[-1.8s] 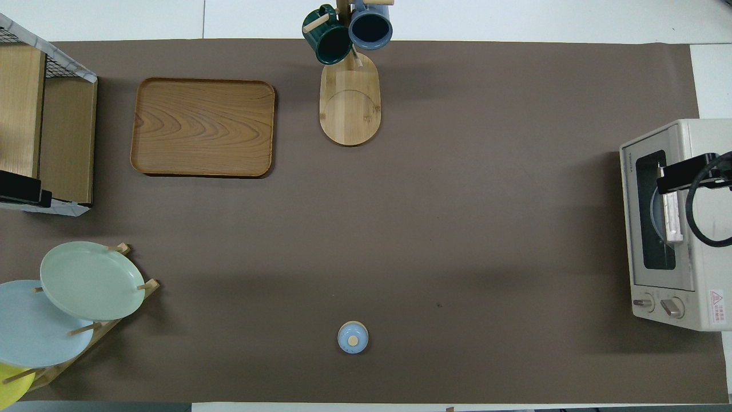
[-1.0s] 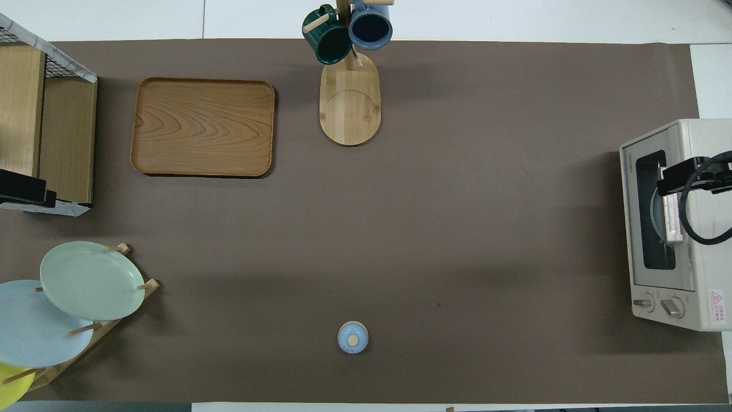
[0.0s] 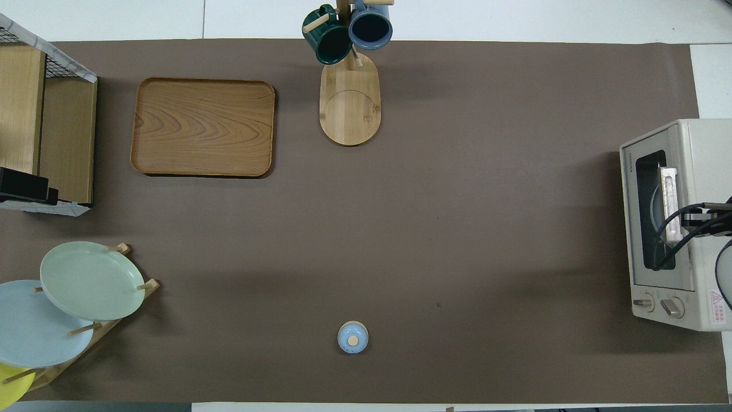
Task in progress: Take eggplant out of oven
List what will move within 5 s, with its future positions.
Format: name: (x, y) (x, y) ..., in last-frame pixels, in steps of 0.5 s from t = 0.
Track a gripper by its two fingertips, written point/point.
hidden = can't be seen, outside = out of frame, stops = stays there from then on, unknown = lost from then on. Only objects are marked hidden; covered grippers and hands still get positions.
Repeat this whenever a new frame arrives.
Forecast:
toaster oven door: (657, 208) (656, 208) (652, 208) (644, 207) (622, 208) (605, 212) (595, 213) (599, 213) (606, 211) (601, 213) (594, 215)
robot's right gripper: (697, 230)/(697, 230) (687, 224)/(687, 224) (684, 222)/(683, 222) (652, 219)/(652, 219) (608, 219)/(608, 219) (565, 215)/(564, 215) (550, 216)/(550, 216) (559, 205)/(553, 205) (583, 201)/(560, 199) (558, 198)/(557, 198) (596, 207)/(572, 204)

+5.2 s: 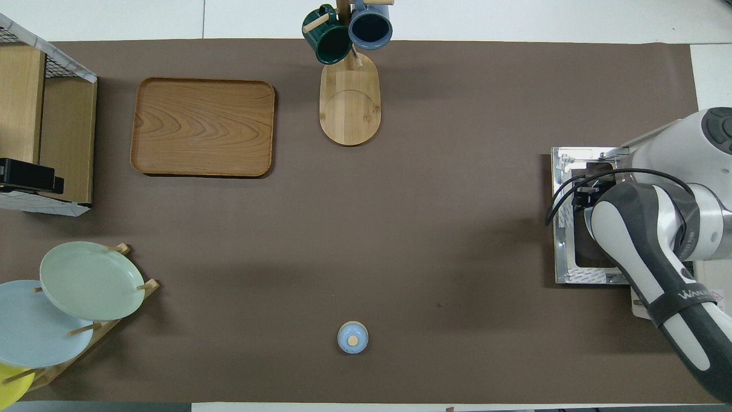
robot's left gripper: (54, 184)/outside (54, 182)/outside (56, 181)/outside (56, 178)/outside (62, 180)/outside (96, 174)/(34, 178) (219, 159)/(167, 173) (349, 176)/(308, 196) (389, 194)/(355, 216) (393, 207)/(361, 227) (382, 211)/(372, 218)
robot's right gripper: (604, 213)/(579, 209) (598, 217)/(580, 215) (541, 204)/(539, 204) (390, 216)/(389, 216) (348, 217)/(345, 217) (386, 205)/(361, 202) (514, 216)/(514, 216) (539, 233)/(539, 233) (547, 231)/(547, 231) (548, 234)/(548, 234) (557, 234)/(557, 234)

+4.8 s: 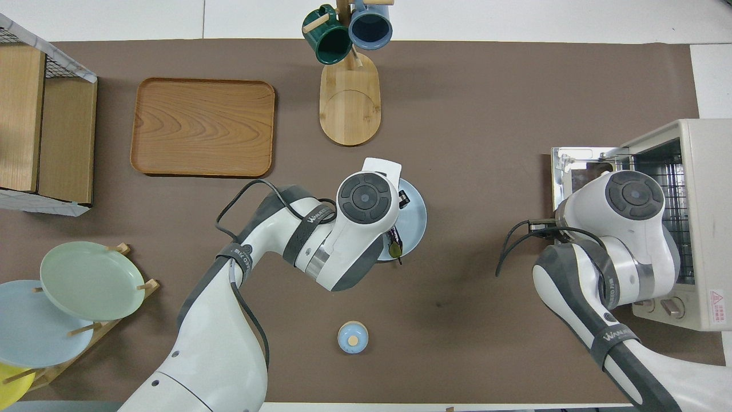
toaster oven door: (594, 215) (603, 211) (637, 207) (657, 208) stops
dark purple eggplant: (381, 220) (379, 215) (356, 191) (234, 141) (209, 134) stops
robot's left gripper: (387, 210)/(368, 222) (381, 203)/(370, 209) (307, 152)/(295, 157) (222, 129)/(210, 132) (207, 125)/(195, 127) (211, 122)/(193, 125) (213, 113)/(172, 118) (167, 121)/(115, 128) (142, 174)/(85, 181) (131, 193)/(73, 201) (116, 205)/(53, 213)
robot's right gripper: (550, 234)/(550, 234) (592, 230)/(592, 230) (678, 226)/(677, 226) (729, 214)/(704, 215) outside/(686, 212) outside/(685, 196) outside/(693, 196) outside/(702, 199) outside/(693, 204) stops

